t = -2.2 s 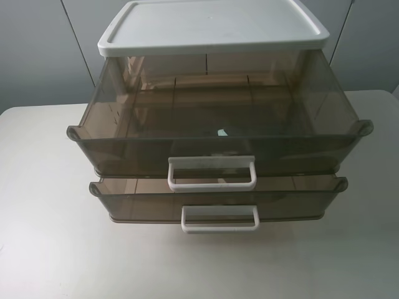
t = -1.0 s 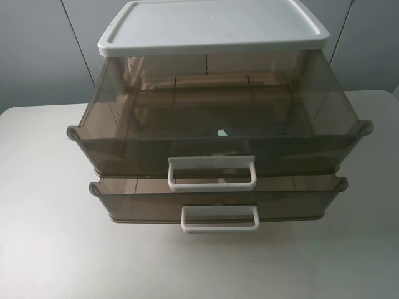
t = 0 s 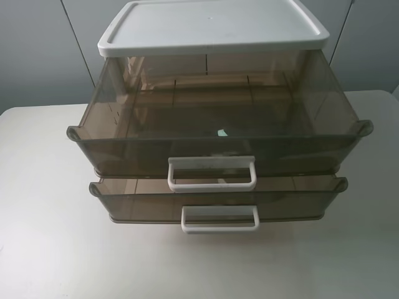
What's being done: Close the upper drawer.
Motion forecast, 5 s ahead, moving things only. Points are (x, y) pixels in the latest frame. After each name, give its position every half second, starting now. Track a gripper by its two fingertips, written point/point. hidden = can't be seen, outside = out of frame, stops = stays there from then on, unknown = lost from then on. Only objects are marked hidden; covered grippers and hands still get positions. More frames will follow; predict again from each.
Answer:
translucent brown drawer with white handle: (218, 116) (218, 116) (218, 116) (218, 116) (218, 116) (218, 116) (219, 116) (219, 113) (218, 107) (218, 101) (218, 95)
black robot gripper: outside outside outside (249, 119)/(246, 239) (216, 181)/(220, 295) (223, 201)/(233, 298) (229, 203)/(239, 295) (226, 189)/(238, 283) (214, 177)/(221, 268) (211, 160)/(216, 247) (211, 140)/(215, 223)

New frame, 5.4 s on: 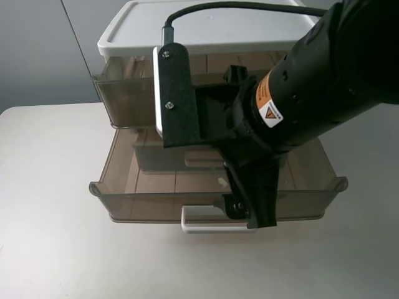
translucent brown drawer with white handle: (218, 90) (215, 85) (215, 84) (215, 83) (215, 83) (215, 83) (215, 83) (215, 82) (214, 79) (213, 76) (213, 75)
translucent brown drawer with white handle: (218, 169) (214, 164) (214, 163) stops
black robot gripper: (211, 125)/(214, 204) (202, 113)/(203, 189) (199, 104)/(198, 181) (196, 94)/(193, 172) (196, 95)/(191, 167) (199, 101)/(192, 163) (203, 102)/(198, 163) (205, 103)/(203, 165) (203, 98)/(200, 158) (201, 93)/(197, 152) (199, 90)/(196, 148)

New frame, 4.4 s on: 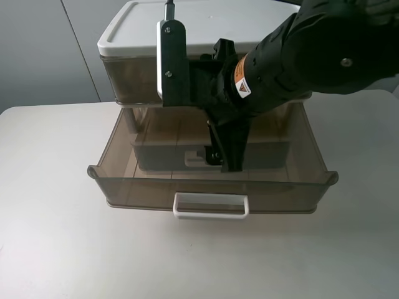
black robot gripper: (201, 94)/(197, 153) (200, 90)/(196, 149) (200, 82)/(195, 137) (220, 52)/(202, 123) (331, 67)/(308, 158) outside outside outside outside outside outside

